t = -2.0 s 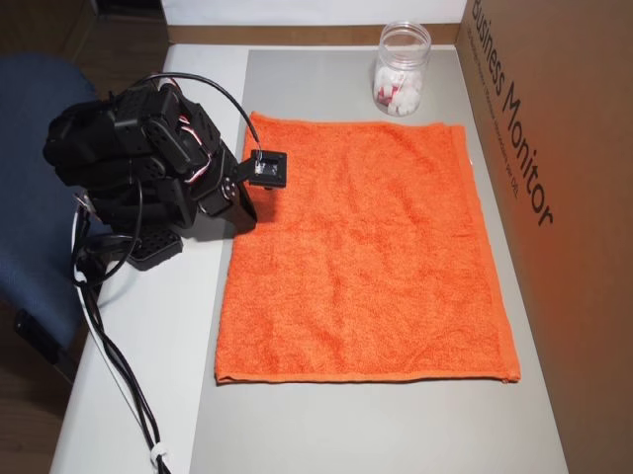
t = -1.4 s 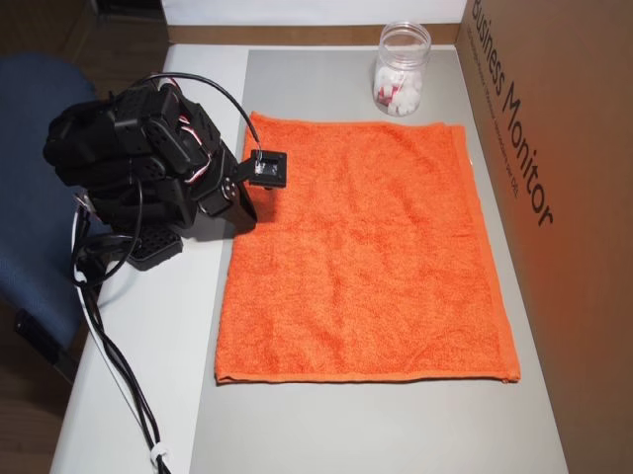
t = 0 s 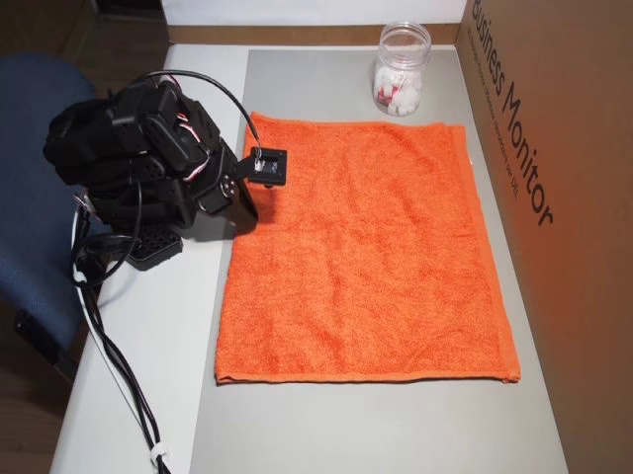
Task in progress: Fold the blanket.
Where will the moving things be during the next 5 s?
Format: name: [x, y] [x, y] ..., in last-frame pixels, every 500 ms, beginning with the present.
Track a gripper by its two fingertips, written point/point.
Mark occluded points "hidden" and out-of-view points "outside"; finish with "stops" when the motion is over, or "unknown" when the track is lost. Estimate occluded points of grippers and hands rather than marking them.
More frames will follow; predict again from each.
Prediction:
black robot gripper: [251, 230]/[254, 223] [254, 210]/[258, 203] [254, 209]/[259, 202] [242, 226]/[250, 221] [223, 253]/[232, 247] [166, 315]/[208, 291] [141, 358]/[190, 338] [167, 376]/[211, 351] [189, 390]/[230, 362] [197, 388]/[236, 361] [201, 387]/[239, 360]

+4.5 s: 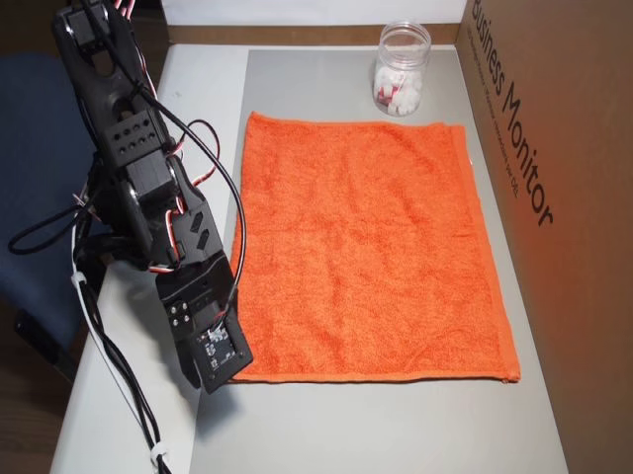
orange towel: [362, 255] [362, 255] [362, 255] [362, 255] [362, 255] [362, 255] [362, 257] [358, 261] [354, 266] [357, 270] [360, 274]
black robot gripper: [197, 388]/[236, 361] [201, 387]/[239, 360] [205, 385]/[242, 359] [209, 390]/[245, 362] [217, 390]/[242, 369] [226, 384]/[238, 373] [226, 381]/[236, 373] [224, 377]/[233, 369] [212, 365]/[222, 357] [222, 343]/[232, 335] [232, 320]/[242, 312]

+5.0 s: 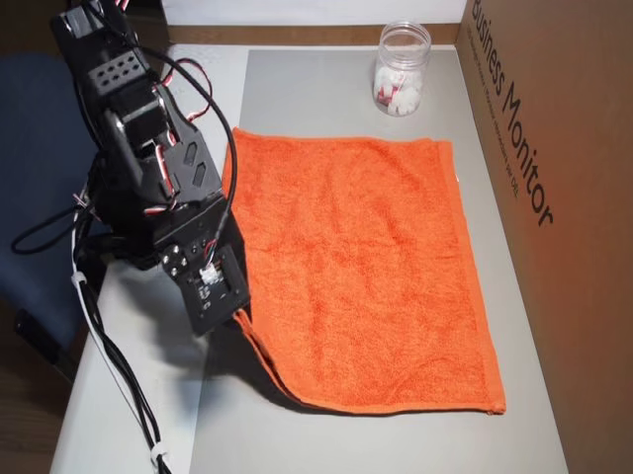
orange towel: [360, 274] [368, 269] [377, 264] [382, 259] [377, 261] stops
black robot gripper: [232, 320]/[242, 312] [273, 277]/[282, 267] [315, 233]/[322, 221] [359, 178]/[366, 167] [394, 120]/[400, 110] [383, 171]/[389, 146] [360, 212]/[368, 185] [353, 229]/[361, 203] [351, 243]/[359, 217] [348, 258]/[358, 229] [347, 268]/[359, 237]

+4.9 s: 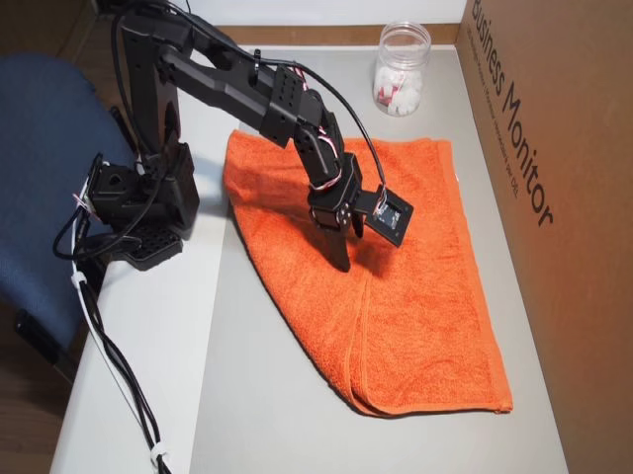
orange towel: [374, 264] [375, 263] [375, 263] [377, 262] [385, 253] [392, 239] [393, 225] [391, 229] [392, 235] stops
black robot gripper: [347, 271]/[360, 238] [344, 259]/[355, 235] [341, 247]/[349, 232] [343, 231]/[349, 223] [376, 173]/[380, 163] [407, 125]/[408, 115] [409, 97]/[410, 87] [399, 108]/[401, 99] [405, 129]/[407, 120] [415, 139]/[416, 129] [418, 145]/[414, 128]

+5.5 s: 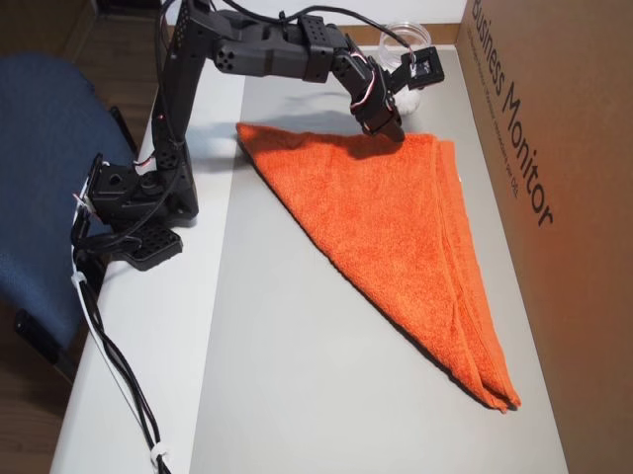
black robot gripper: [403, 141]/[401, 125] [389, 115]/[388, 104] [374, 103]/[372, 95] [330, 106]/[342, 96] [286, 109]/[312, 96] [261, 105]/[298, 90] [257, 86]/[290, 68] [242, 111]/[276, 99] [237, 128]/[271, 121] [232, 146]/[267, 144] [232, 157]/[266, 158]

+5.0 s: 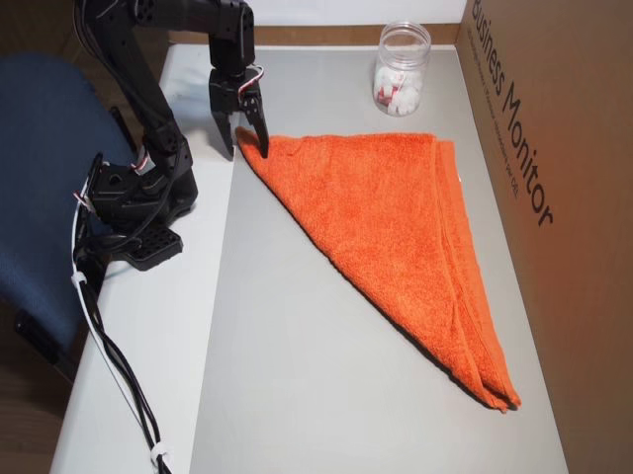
orange towel: [393, 239] [388, 235] [384, 232] [380, 231] [387, 233] [387, 233] [386, 233] [385, 233] [385, 232] [384, 231] [381, 227]
black robot gripper: [232, 157]/[266, 158] [232, 149]/[264, 146] [234, 143]/[259, 140] [239, 142]/[254, 141] [243, 137]/[273, 134] [239, 134]/[267, 130] [237, 132]/[262, 126] [242, 128]/[256, 126] [251, 115]/[261, 114] [253, 99]/[261, 97] [243, 78]/[250, 76]

